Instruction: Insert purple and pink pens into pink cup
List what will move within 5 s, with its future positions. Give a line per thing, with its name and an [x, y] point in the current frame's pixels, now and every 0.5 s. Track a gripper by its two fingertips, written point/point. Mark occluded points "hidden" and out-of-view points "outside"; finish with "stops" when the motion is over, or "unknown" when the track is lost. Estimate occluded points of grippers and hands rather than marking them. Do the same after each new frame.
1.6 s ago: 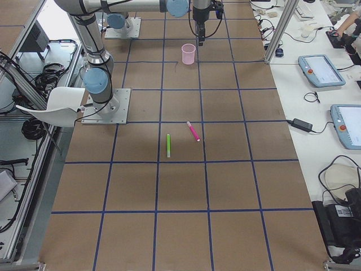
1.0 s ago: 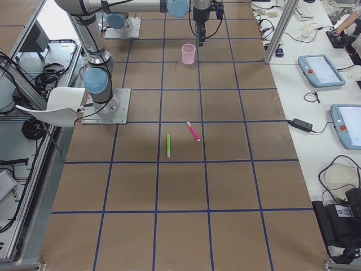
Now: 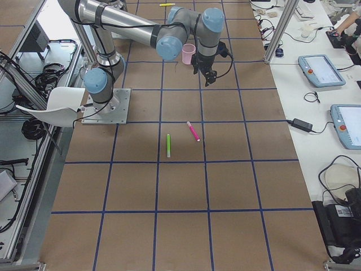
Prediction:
pink pen: [193, 131] [193, 131] [193, 131] [193, 131] [193, 131] [193, 131] [193, 132] [195, 130] [202, 120] [204, 94] [204, 65]
robot's left gripper: outside outside outside outside outside outside/[194, 0] [188, 1]/[193, 7] [188, 5]/[193, 10] [187, 8]/[193, 12] [187, 9]/[192, 14] [189, 12]/[191, 14]
robot's right gripper: [196, 73]/[207, 85] [196, 108]/[210, 115] [196, 125]/[211, 126] [194, 132]/[207, 128] [192, 135]/[203, 130] [189, 137]/[200, 133] [191, 137]/[197, 135] [192, 137]/[195, 136] [200, 127]/[203, 126] [207, 98]/[210, 97] [204, 71]/[207, 70]

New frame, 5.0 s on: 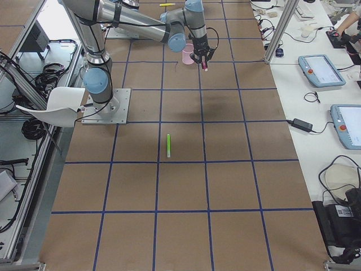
pink pen: [204, 62] [195, 54] [187, 46] [187, 50] [188, 51] hidden hidden hidden hidden hidden hidden
robot's left gripper: [189, 12]/[191, 13] [194, 8]/[195, 9] outside/[203, 0] outside outside outside outside [216, 5]/[217, 7] [214, 19]/[215, 21] [207, 30]/[208, 31] [204, 31]/[205, 33]
robot's right gripper: [203, 69]/[206, 68] [190, 52]/[193, 51] [186, 48]/[188, 48] [185, 49]/[188, 49] [187, 50]/[190, 50] [185, 47]/[195, 46] [191, 42]/[202, 41] [192, 40]/[204, 44] [194, 37]/[200, 47] [195, 33]/[196, 44] [195, 32]/[196, 44]

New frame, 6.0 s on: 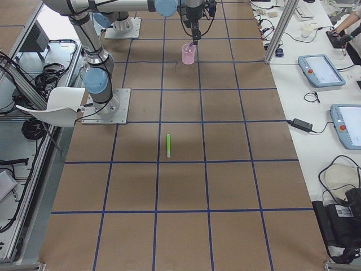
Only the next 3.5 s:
robot's left gripper: [199, 38]/[200, 39] [199, 37]/[201, 39] [197, 32]/[203, 39] [202, 24]/[207, 31] [202, 10]/[204, 17] outside/[191, 5] outside outside

